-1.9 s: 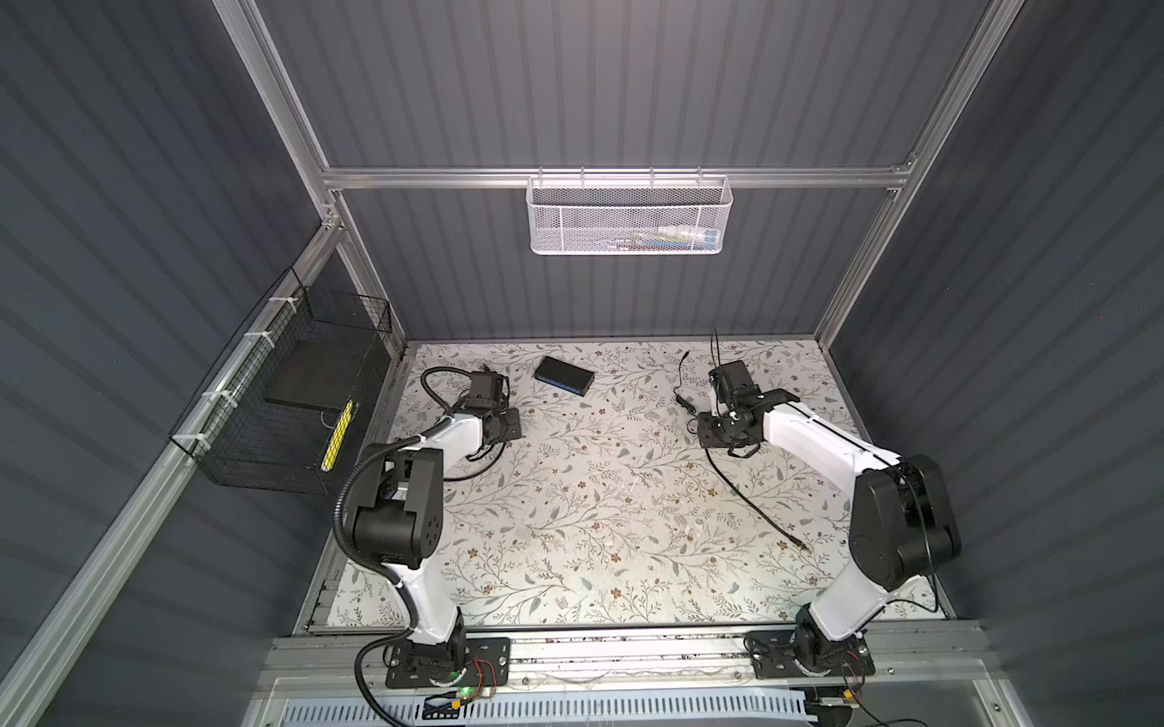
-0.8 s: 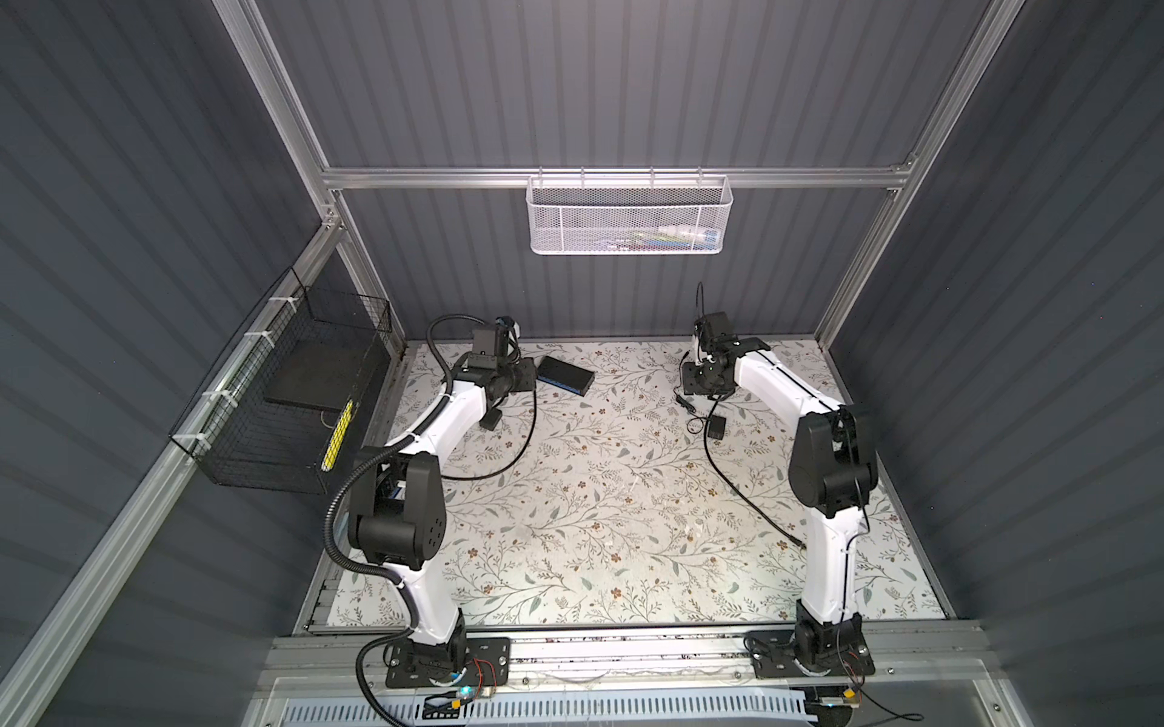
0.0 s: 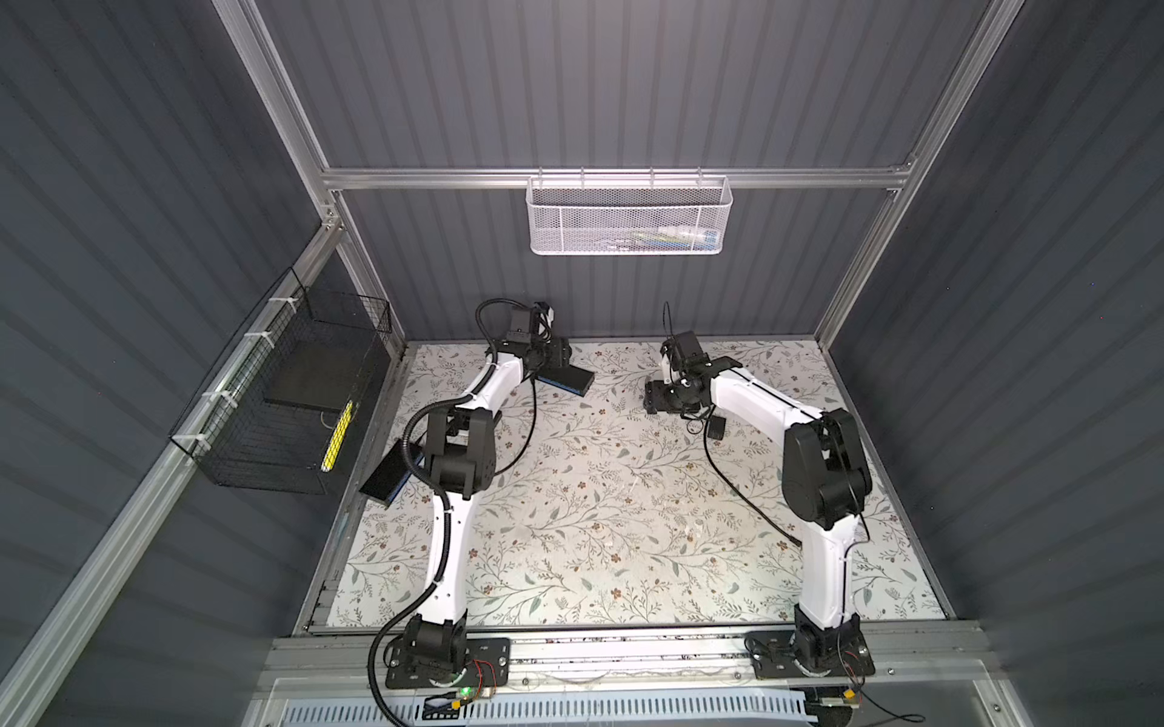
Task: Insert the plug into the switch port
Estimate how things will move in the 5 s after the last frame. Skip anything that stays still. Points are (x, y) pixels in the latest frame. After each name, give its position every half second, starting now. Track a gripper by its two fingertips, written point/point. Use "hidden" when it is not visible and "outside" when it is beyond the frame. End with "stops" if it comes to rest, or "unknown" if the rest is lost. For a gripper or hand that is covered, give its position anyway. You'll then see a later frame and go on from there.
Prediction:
black and blue network switch: (564, 376) (564, 376) (565, 376) (566, 376) (585, 386) (608, 406) (612, 412) stops
black power adapter with cord and plug: (702, 414) (702, 414) (702, 414) (702, 414) (702, 414) (702, 414) (702, 414) (702, 414) (702, 414) (702, 414) (713, 460)
robot's left gripper: (545, 351)/(569, 351) (530, 356)/(556, 354) (542, 356)/(566, 354) (546, 363)/(569, 361) (563, 372)/(585, 371) (586, 391)/(610, 391) (593, 411)/(618, 413) (570, 386)/(598, 391) (554, 392)/(582, 397) (551, 398)/(579, 403) (562, 401)/(586, 404)
robot's right gripper: (643, 404)/(669, 404) (595, 371)/(619, 376) (575, 366)/(596, 376) (575, 362)/(592, 376) (597, 382)/(613, 398) (617, 399)/(633, 416) (629, 417)/(647, 432) (659, 375)/(684, 379) (662, 386)/(685, 386) (674, 400)/(675, 400) (686, 443)/(688, 443)

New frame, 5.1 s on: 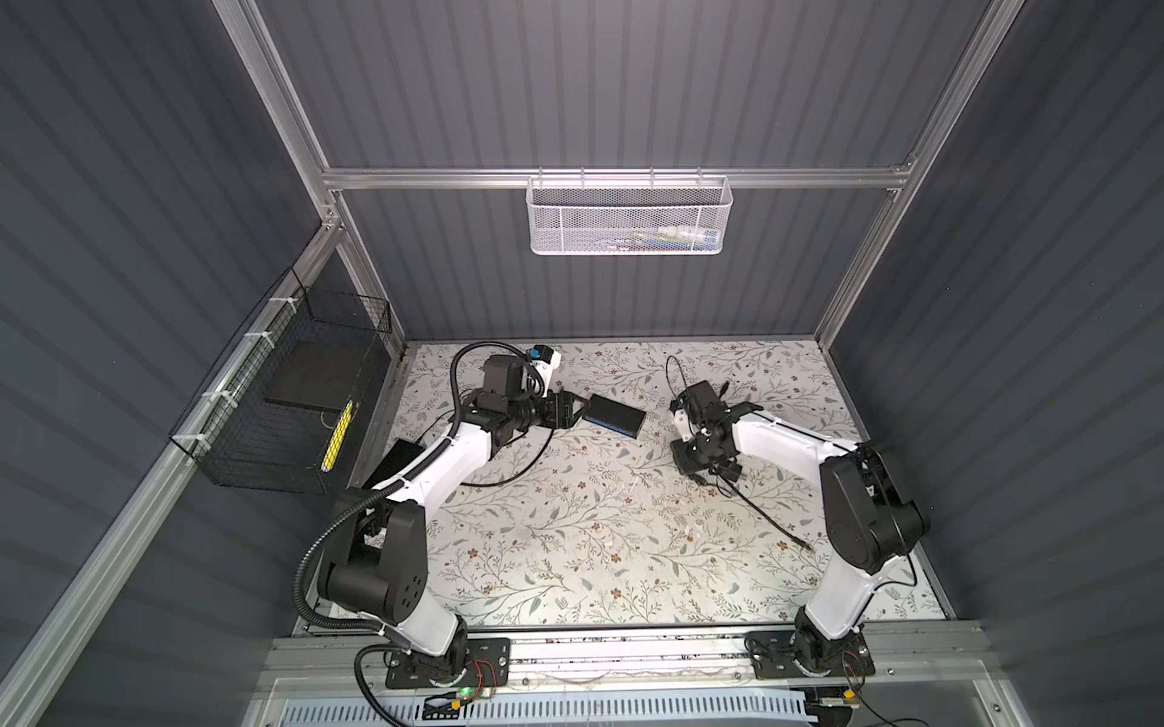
robot's left gripper: (563, 400)/(587, 403) (563, 400)/(587, 404) (562, 401)/(586, 405) (561, 404)/(585, 408) (560, 405)/(584, 410) (561, 406)/(585, 410) (563, 409)/(586, 413) (562, 411)/(585, 415) (563, 416)/(586, 420) (548, 404)/(569, 405) (543, 410)/(560, 409)
robot's right gripper: (681, 463)/(683, 463) (678, 488)/(698, 479) (678, 429)/(695, 429) (671, 435)/(682, 436) (673, 433)/(676, 433) (670, 423)/(671, 423) (667, 425)/(682, 426) (667, 429)/(678, 430) (672, 431)/(675, 431) (682, 424)/(682, 424) (679, 415)/(690, 416)

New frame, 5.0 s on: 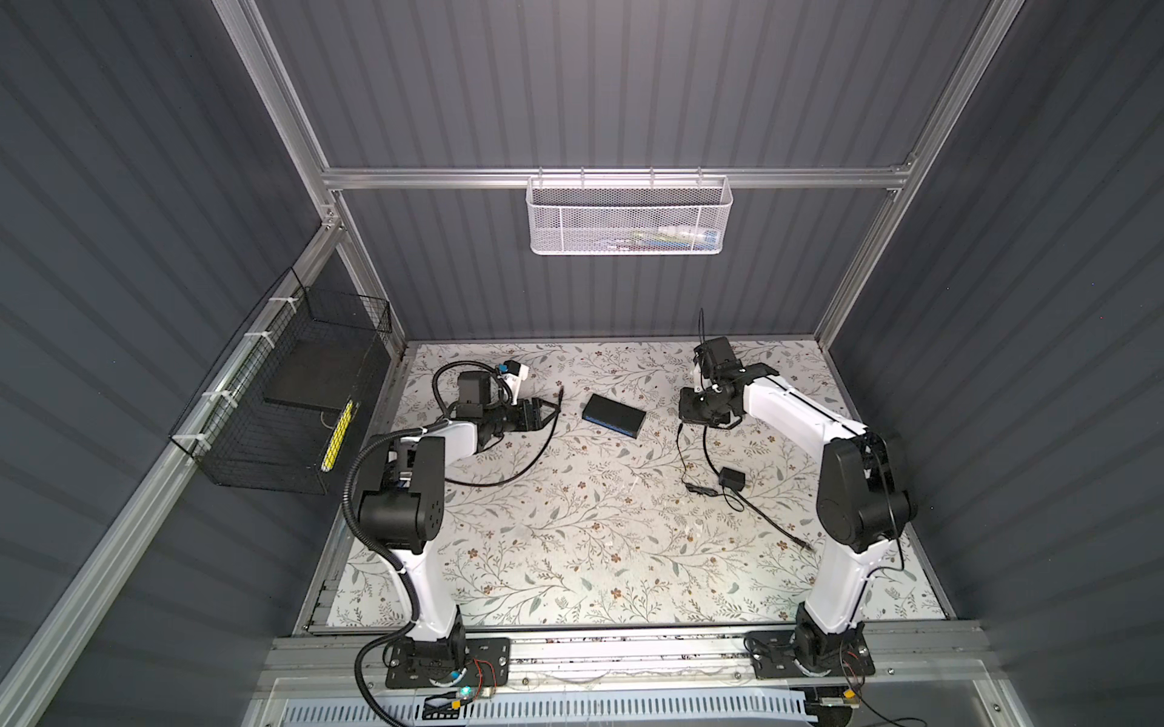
robot's left gripper: (543, 410)/(560, 409) (545, 401)/(561, 400) (557, 395)/(575, 396) (556, 402)/(575, 403) (552, 406)/(572, 407) (555, 408)/(575, 411) (602, 429)/(623, 436) (647, 461)/(665, 467) (667, 453)/(679, 457) stops

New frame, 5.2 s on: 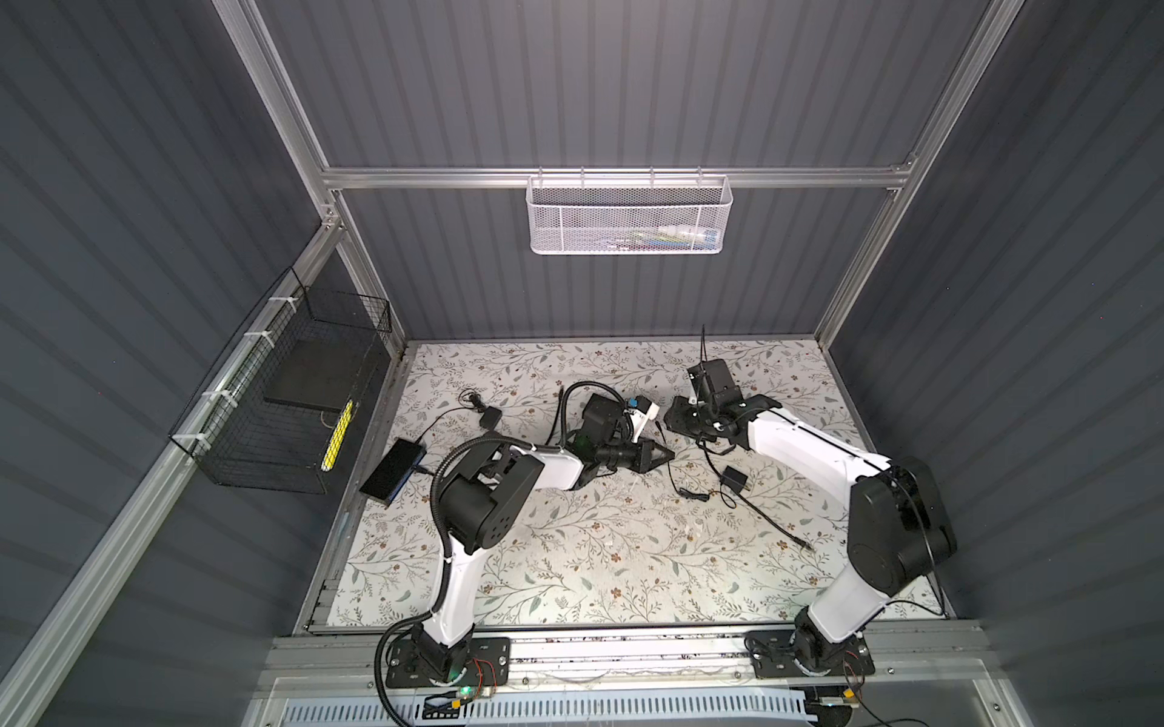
robot's left gripper: (674, 455)/(674, 455) (675, 458)/(675, 458) (676, 459)/(676, 459) (676, 458)/(677, 458) (676, 458)/(677, 458) (677, 458)/(677, 459) (676, 458)/(677, 459) (640, 433)/(650, 436) (588, 392)/(600, 392) (589, 404)/(602, 404) (597, 393)/(610, 395)
robot's right gripper: (665, 417)/(679, 422) (660, 423)/(670, 427) (658, 428)/(667, 431) (656, 433)/(662, 435) (657, 432)/(662, 434) (658, 430)/(661, 431) (659, 431)/(661, 431) (669, 432)/(670, 432) (671, 427)/(673, 427) (659, 435)/(660, 434) (648, 436)/(649, 436)

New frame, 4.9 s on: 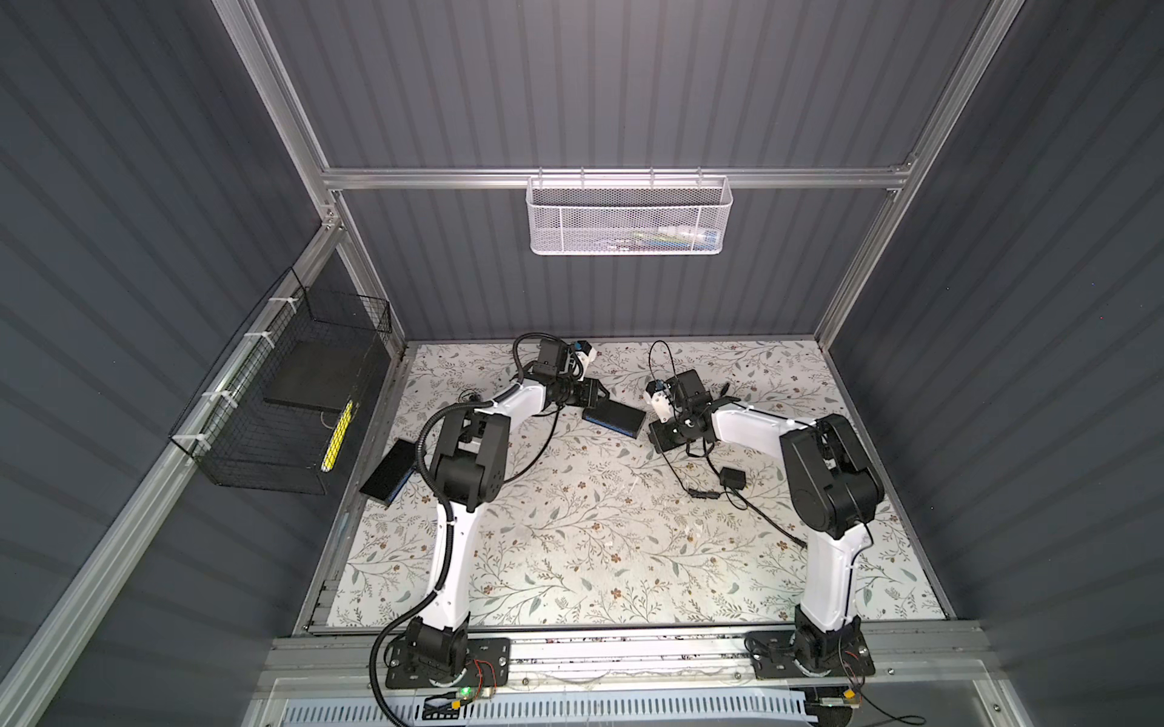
robot's left gripper: (596, 393)/(609, 395) (599, 392)/(611, 393) (598, 391)/(610, 393) (584, 392)/(596, 394) (585, 393)/(597, 395) (590, 390)/(601, 392) (593, 385)/(605, 387) (577, 382)/(590, 383) (576, 397)/(589, 398) (569, 402)/(580, 403) (576, 432)/(584, 433)
robot's right gripper: (650, 439)/(651, 439) (646, 433)/(646, 432) (644, 434)/(645, 434) (643, 433)/(644, 433) (642, 433)/(643, 433) (640, 432)/(641, 432) (638, 437)/(639, 437) (639, 441)/(640, 440) (643, 431)/(644, 431) (642, 410)/(643, 409) (635, 416)/(636, 416)

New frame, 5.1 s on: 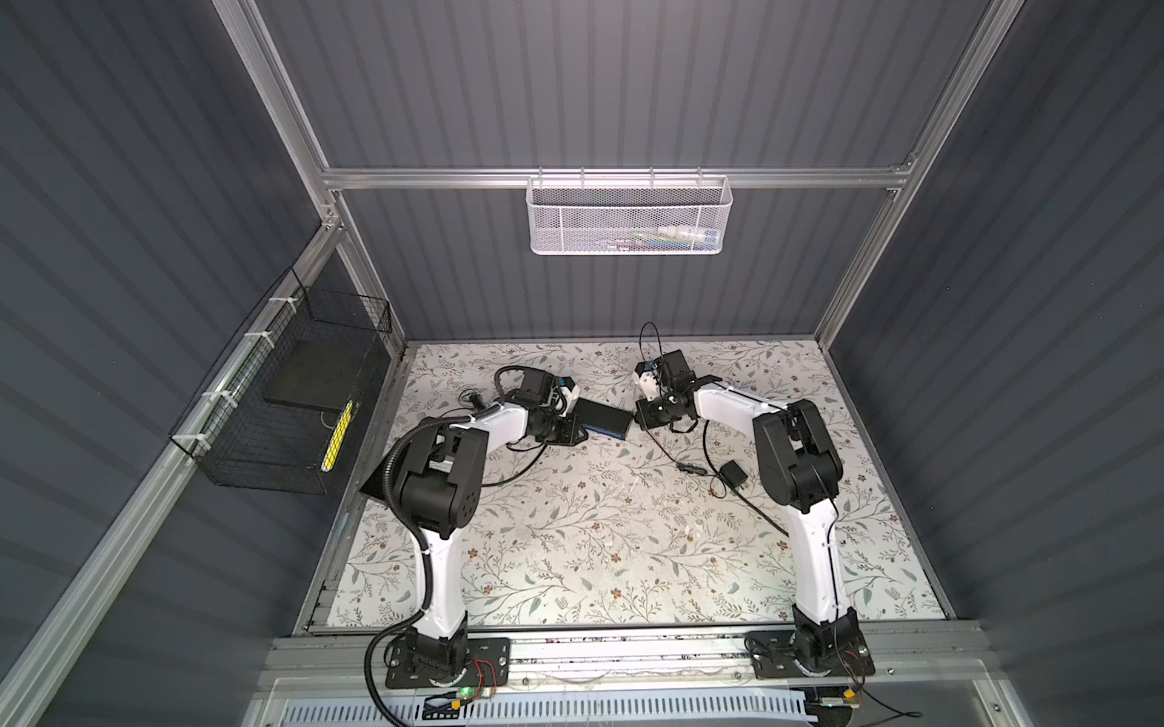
robot's left gripper: (578, 435)/(586, 435) (583, 421)/(591, 421) (572, 405)/(579, 406) (577, 393)/(584, 393) (586, 397)/(593, 398) (605, 401)/(612, 401) stops
robot's right gripper: (634, 420)/(635, 419) (639, 432)/(640, 432) (634, 406)/(635, 405) (627, 417)/(628, 417) (641, 437)/(642, 436) (643, 459)/(644, 459) (646, 456)/(646, 456) (647, 459)/(648, 459) (645, 457)/(646, 457) stops

